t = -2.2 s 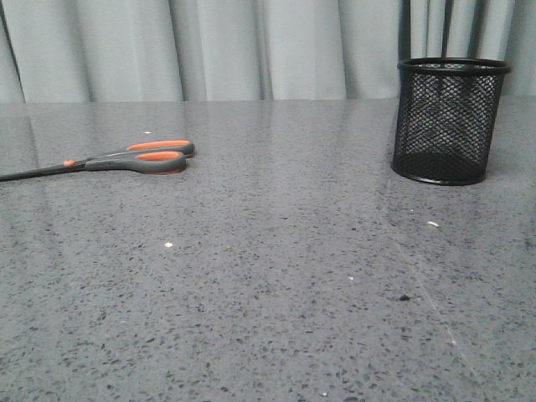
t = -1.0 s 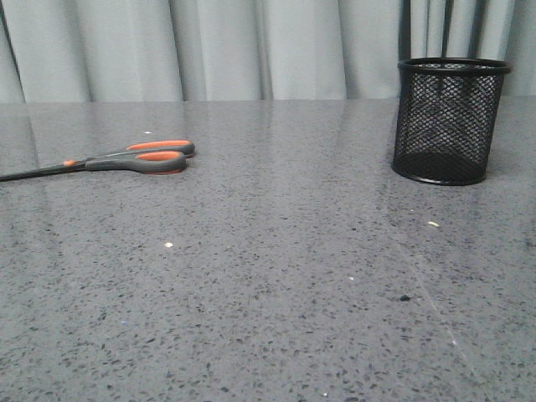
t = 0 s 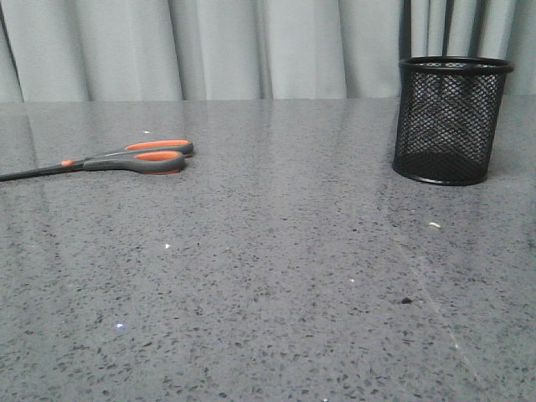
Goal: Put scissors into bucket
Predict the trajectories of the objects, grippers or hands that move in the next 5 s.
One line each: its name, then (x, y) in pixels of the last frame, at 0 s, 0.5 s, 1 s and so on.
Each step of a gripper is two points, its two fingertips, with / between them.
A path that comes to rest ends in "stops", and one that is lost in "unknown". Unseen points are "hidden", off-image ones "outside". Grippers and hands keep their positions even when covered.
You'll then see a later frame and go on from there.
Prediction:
grey and orange scissors: (114, 162) (114, 162) (114, 162) (114, 162) (114, 162) (114, 162) (114, 162) (120, 133) (131, 87) hidden hidden
robot's left gripper: outside outside (45, 89)/(60, 104) (87, 141)/(91, 167) (96, 174)/(92, 199) (126, 188)/(121, 208) (128, 195)/(123, 215) (130, 200)/(128, 209) (148, 132)/(148, 140) outside outside

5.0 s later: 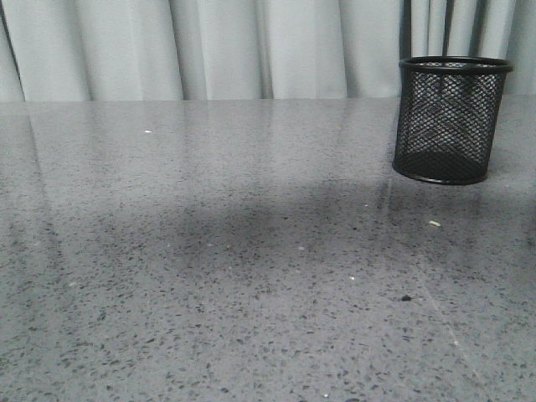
grey and orange scissors: hidden hidden hidden hidden (435, 10) (454, 32) (472, 54) (476, 59) stops
black mesh bucket: (447, 121) (447, 121) (447, 121) (448, 121) (451, 121) (443, 121) (436, 121) stops
robot's right gripper: outside outside outside outside (513, 2)/(523, 1) (485, 11)/(534, 2) outside stops

